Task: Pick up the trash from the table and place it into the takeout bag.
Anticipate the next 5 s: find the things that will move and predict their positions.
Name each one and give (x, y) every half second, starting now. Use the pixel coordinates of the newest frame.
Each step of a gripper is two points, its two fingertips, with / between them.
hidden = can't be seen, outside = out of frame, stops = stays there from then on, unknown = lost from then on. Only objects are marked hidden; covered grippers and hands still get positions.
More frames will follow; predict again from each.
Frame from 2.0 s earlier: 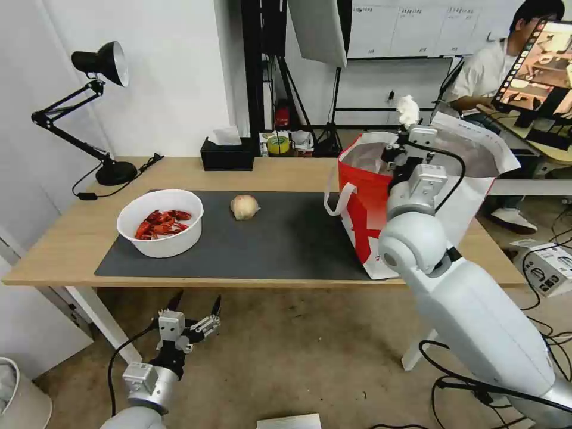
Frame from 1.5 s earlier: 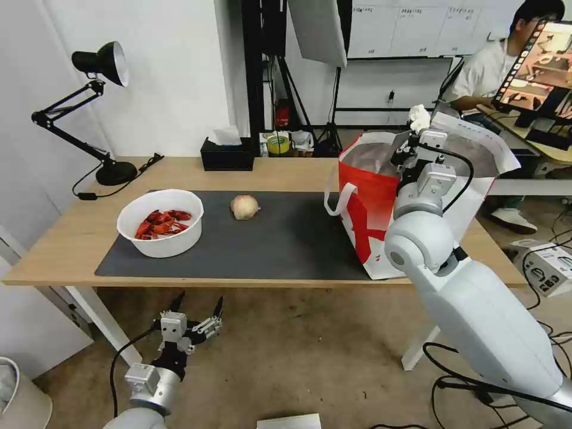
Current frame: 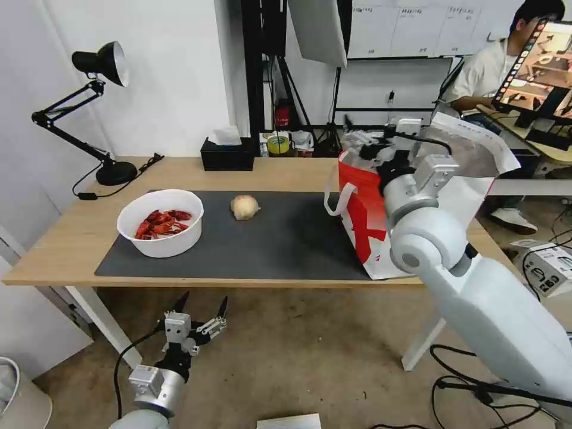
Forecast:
robot's right gripper: (394, 119)/(348, 117) (349, 167)/(310, 175) (340, 221)/(305, 236) (342, 258)/(305, 270) (347, 278)/(309, 289) (348, 283)/(310, 292) (347, 283)/(309, 292) (336, 269)/(300, 276) (308, 231)/(274, 244) (288, 207)/(255, 219) (271, 197)/(241, 207)

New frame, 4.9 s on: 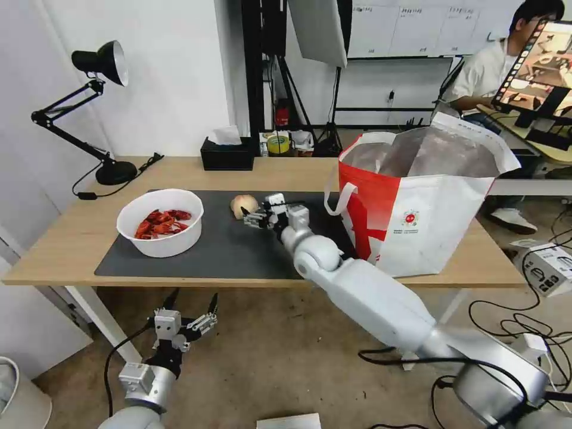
yellow onion: (244, 207) (244, 207) (244, 207) (244, 207) (243, 206) (242, 206) (242, 205) (252, 201) (275, 188) (310, 158) (362, 137)
robot's left gripper: (177, 291)/(217, 295) (176, 292)/(217, 295) (175, 290)/(215, 293) (177, 290)/(217, 294) (177, 291)/(218, 294) (176, 290)/(217, 293) (178, 292)/(218, 295) (178, 291)/(219, 294) (184, 294)/(224, 298) (185, 297)/(226, 301) (193, 301)/(234, 305)
robot's right gripper: (274, 199)/(243, 209) (261, 190)/(232, 199) (260, 189)/(231, 197) (259, 194)/(232, 203) (257, 195)/(230, 206) (252, 199)/(234, 207) (243, 207)/(240, 208) (253, 195)/(251, 195) (270, 198)/(268, 198) (310, 150)/(308, 150) (393, 111)/(391, 111)

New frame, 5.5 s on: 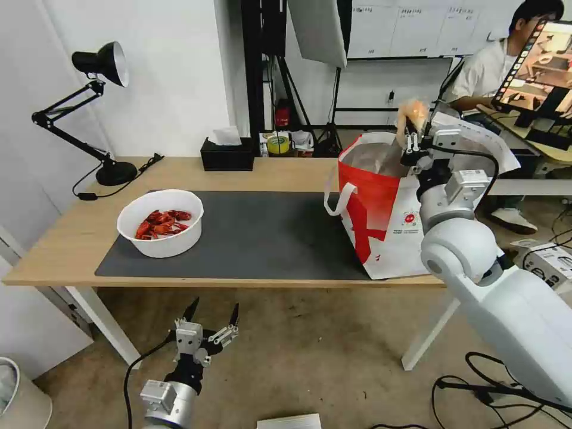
robot's left gripper: (197, 300)/(238, 305) (198, 299)/(239, 304) (196, 297)/(237, 302) (192, 290)/(233, 295) (188, 287)/(230, 292) (188, 288)/(229, 293) (188, 289)/(230, 294) (184, 290)/(225, 295) (136, 236)/(183, 240) (121, 213)/(165, 219) (115, 203)/(156, 202)
robot's right gripper: (420, 118)/(410, 119) (442, 125)/(395, 128) (412, 135)/(365, 140) (364, 187)/(324, 205) (364, 236)/(325, 251) (376, 276)/(336, 282) (376, 286)/(335, 291) (369, 287)/(329, 293) stops

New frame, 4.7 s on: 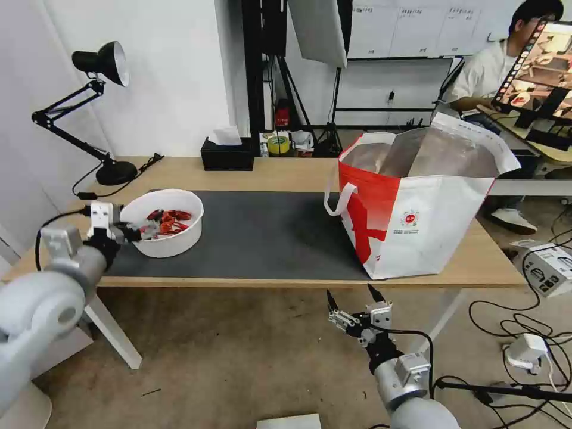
white bowl of crayfish shells: (161, 223) (161, 223) (161, 223) (161, 223) (161, 223) (162, 222) (165, 220) (168, 218) (180, 208) (206, 186) (232, 165)
robot's left gripper: (119, 205)/(162, 208) (111, 212)/(151, 212) (99, 227)/(138, 219) (95, 231)/(134, 221) (107, 237)/(144, 225) (110, 242)/(141, 231) (124, 238)/(136, 233) (131, 233)/(131, 233) (143, 204)/(143, 204) (164, 175)/(164, 175) (189, 157)/(190, 157)

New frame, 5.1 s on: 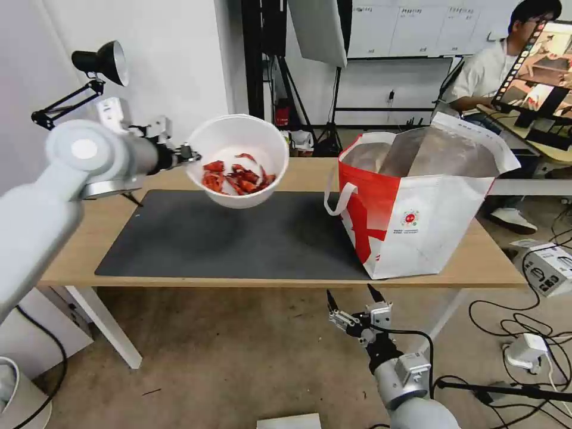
white bowl of crayfish shells: (237, 161) (271, 137) (307, 121) (335, 116) (364, 112) (388, 115) (404, 127) (399, 130) (394, 147) (381, 179) hidden
robot's left gripper: (197, 156)/(197, 156) (230, 135)/(230, 135) (263, 115)/(263, 115) (297, 109)/(297, 109) (326, 110)/(327, 110) (340, 111)/(340, 111) (355, 120)/(355, 120) (354, 114)/(354, 114) (359, 119)/(359, 119) (353, 139)/(361, 141) (327, 137)/(357, 142)

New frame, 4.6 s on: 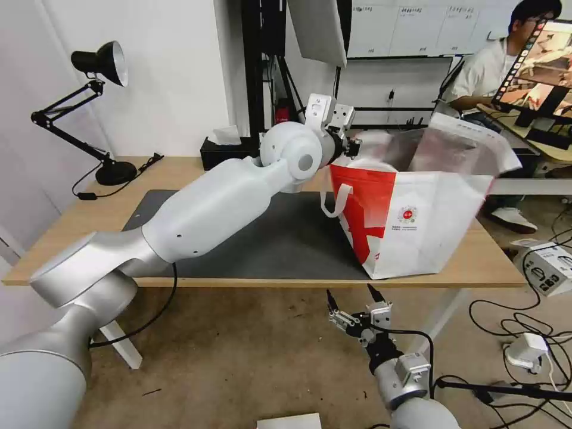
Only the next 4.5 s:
robot's left gripper: (351, 140)/(363, 143) (319, 135)/(353, 140) (290, 138)/(327, 140) (244, 152)/(279, 155) (192, 172)/(228, 177) (138, 196)/(178, 198) (120, 238)/(162, 235) (114, 266)/(157, 262) (114, 287)/(156, 281) (114, 286)/(156, 281)

